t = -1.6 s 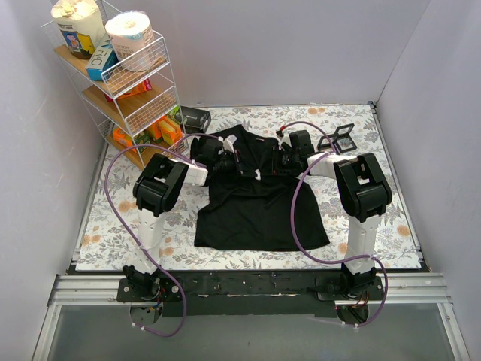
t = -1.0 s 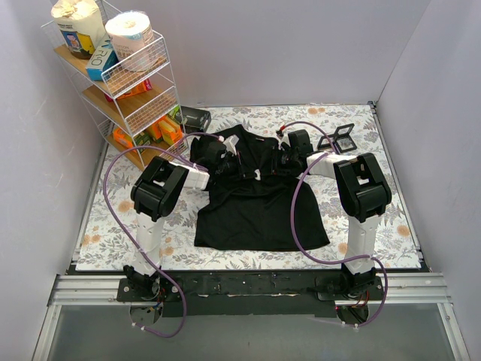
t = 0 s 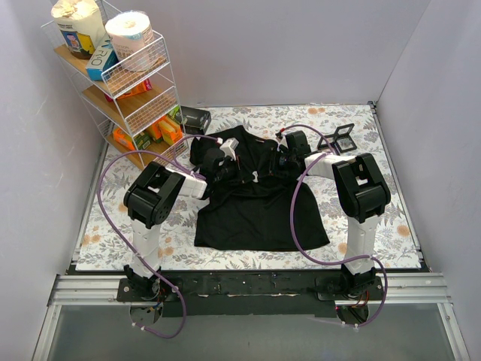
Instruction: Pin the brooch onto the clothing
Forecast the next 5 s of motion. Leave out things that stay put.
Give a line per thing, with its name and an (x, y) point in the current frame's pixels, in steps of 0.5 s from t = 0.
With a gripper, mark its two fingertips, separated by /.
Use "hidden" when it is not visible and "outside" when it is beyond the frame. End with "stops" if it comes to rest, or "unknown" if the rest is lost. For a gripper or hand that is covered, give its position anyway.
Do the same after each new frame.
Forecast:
robot's left gripper: (256, 177)/(256, 177) (256, 178)/(256, 178) (257, 179)/(257, 179) (258, 182)/(258, 182) (262, 186)/(269, 188) (242, 163)/(259, 168) (216, 151)/(234, 151) (207, 138)/(225, 137) (200, 134)/(218, 134) (197, 141)/(215, 142) (196, 140)/(214, 141)
robot's right gripper: (259, 176)/(261, 177) (258, 177)/(261, 178) (258, 177)/(261, 178) (260, 178)/(262, 180) (261, 176)/(270, 178) (275, 171)/(288, 172) (319, 156)/(334, 160) (341, 144)/(353, 149) (343, 138)/(353, 141) (343, 141)/(352, 144) (342, 140)/(348, 144)

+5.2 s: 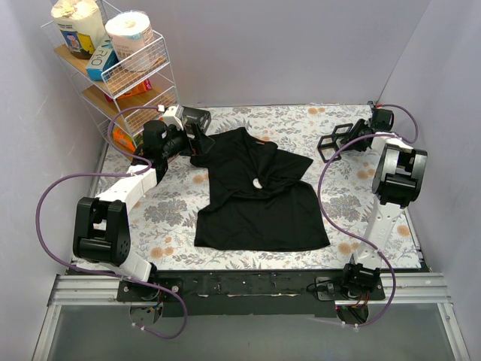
small ornate brooch: hidden hidden hidden (289, 170) (269, 181) (262, 182) (260, 183) stops
robot's left gripper: (196, 140)/(214, 141) (198, 141)/(215, 142) (205, 142)/(221, 143) (229, 157)/(242, 158) (241, 172)/(250, 169) (252, 181)/(259, 178) (257, 186)/(260, 184) (261, 185)/(261, 185) (261, 186)/(261, 186) (255, 177)/(255, 177) (254, 178)/(254, 178)
robot's right gripper: (342, 140)/(347, 143) (342, 141)/(346, 145) (336, 149)/(342, 152) (291, 174)/(297, 175) (270, 186)/(276, 184) (263, 186)/(269, 184) (258, 188)/(264, 186) (259, 188)/(265, 186) (261, 188)/(265, 187) (259, 186)/(268, 186) (256, 174)/(263, 180)

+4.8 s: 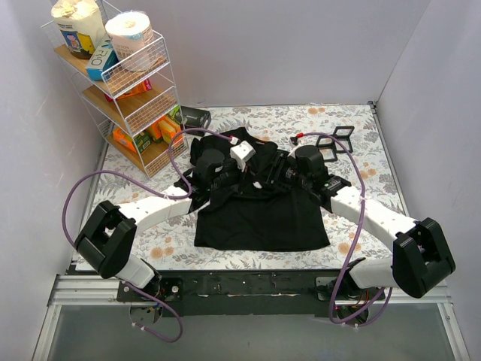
small ornate brooch: (258, 184) (257, 180) hidden hidden hidden hidden (267, 176) (264, 171) (260, 167) (257, 163) (257, 164)
robot's left gripper: (257, 177)/(257, 177) (257, 180)/(257, 180) (258, 184)/(258, 184) (256, 190)/(256, 190) (258, 192)/(262, 198) (257, 185)/(271, 209) (238, 146)/(255, 160) (251, 162)/(255, 172) (256, 168)/(257, 173) stops
robot's right gripper: (254, 176)/(262, 181) (256, 172)/(261, 178) (255, 176)/(260, 181) (254, 183)/(257, 187) (255, 188)/(255, 188) (259, 186)/(259, 186) (269, 170)/(269, 171) (265, 164)/(266, 164) (265, 157)/(265, 157) (259, 155)/(259, 155) (256, 158)/(256, 158)

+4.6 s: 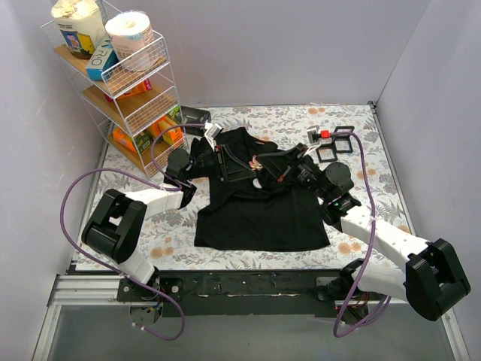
small ornate brooch: (256, 163) (257, 165) (259, 166) (260, 167) (260, 169) stops
robot's right gripper: (258, 156)/(258, 156) (256, 158)/(256, 158) (261, 161)/(265, 159) (267, 167)/(273, 162) (259, 177)/(264, 171) (263, 170)/(267, 167) (262, 170)/(270, 165) (257, 168)/(263, 164) (259, 166)/(259, 166) (262, 162)/(262, 162) (261, 163)/(261, 163)

